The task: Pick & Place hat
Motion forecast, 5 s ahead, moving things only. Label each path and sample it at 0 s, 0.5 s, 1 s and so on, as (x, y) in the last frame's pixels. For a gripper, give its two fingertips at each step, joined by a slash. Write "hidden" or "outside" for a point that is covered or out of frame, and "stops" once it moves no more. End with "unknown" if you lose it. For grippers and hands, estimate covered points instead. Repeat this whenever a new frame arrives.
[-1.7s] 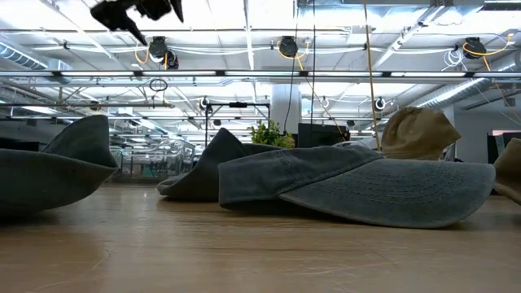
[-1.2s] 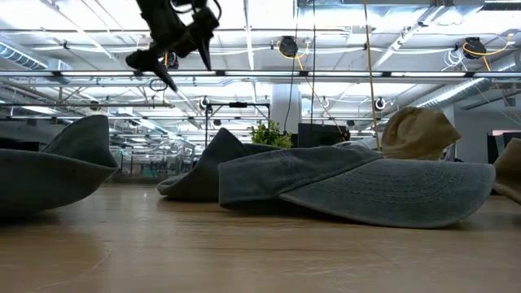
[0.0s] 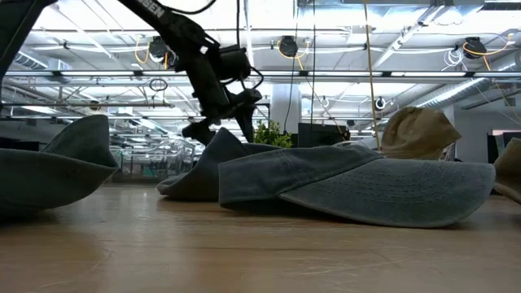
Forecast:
tan baseball cap: hidden hidden hidden hidden (235, 84) (222, 30) (217, 3) hidden hidden hidden hidden
robot's left gripper: (226, 157)/(253, 143) (244, 162)/(269, 142) (249, 155)/(256, 150) (254, 117)/(254, 116) (238, 41)/(238, 41) outside outside outside outside outside outside

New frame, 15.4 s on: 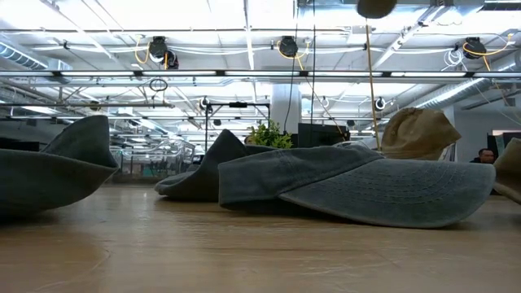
tan baseball cap: (376, 2) (352, 15) (371, 40) (366, 56) (365, 59) (366, 57) (367, 56) (372, 79) (367, 104) (376, 118) (378, 119)
robot's right gripper: outside outside outside (362, 28)/(361, 27) (359, 14)/(359, 13) (359, 27)/(359, 26) (359, 14)/(359, 14) (360, 31)/(360, 30) (360, 55)/(360, 55) (365, 78)/(363, 72) (369, 83)/(365, 76)

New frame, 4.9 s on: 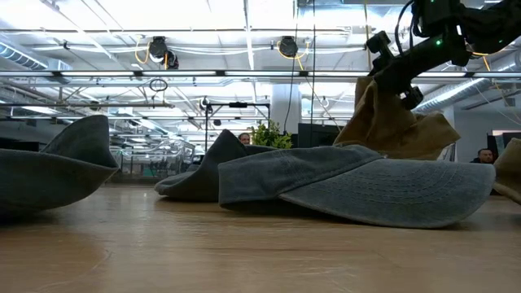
tan baseball cap: (378, 120) (383, 113) (336, 145) (336, 145) (336, 145) (336, 145) (336, 145) (336, 145) (341, 144) (344, 144) (338, 146)
robot's right gripper: (369, 83)/(365, 76) (379, 66)/(377, 59) (380, 78)/(378, 71) (364, 53)/(366, 46) (323, 56)/(327, 51) (298, 46)/(302, 42) (291, 81)/(294, 81) (294, 111)/(294, 111) (307, 136)/(307, 136) (343, 118)/(343, 118) (354, 107)/(354, 107)

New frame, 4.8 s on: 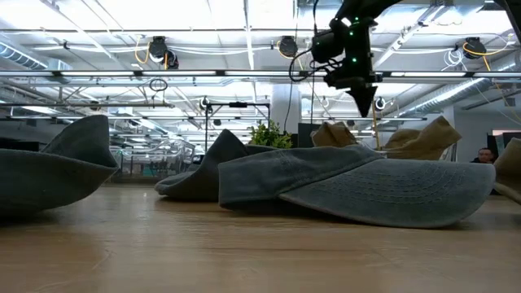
tan baseball cap: (338, 146) (338, 146) (342, 145) (350, 141) (357, 138) (354, 142) (360, 140) (382, 139) (404, 139) stops
robot's right gripper: (367, 111)/(367, 111) (313, 95)/(313, 95) (303, 133)/(303, 133) (347, 141)/(347, 141) (348, 128)/(348, 128) (339, 142)/(339, 142) (338, 130)/(338, 130) (370, 124)/(370, 124) (407, 125)/(407, 125) (385, 100)/(385, 100) (362, 66)/(362, 66)

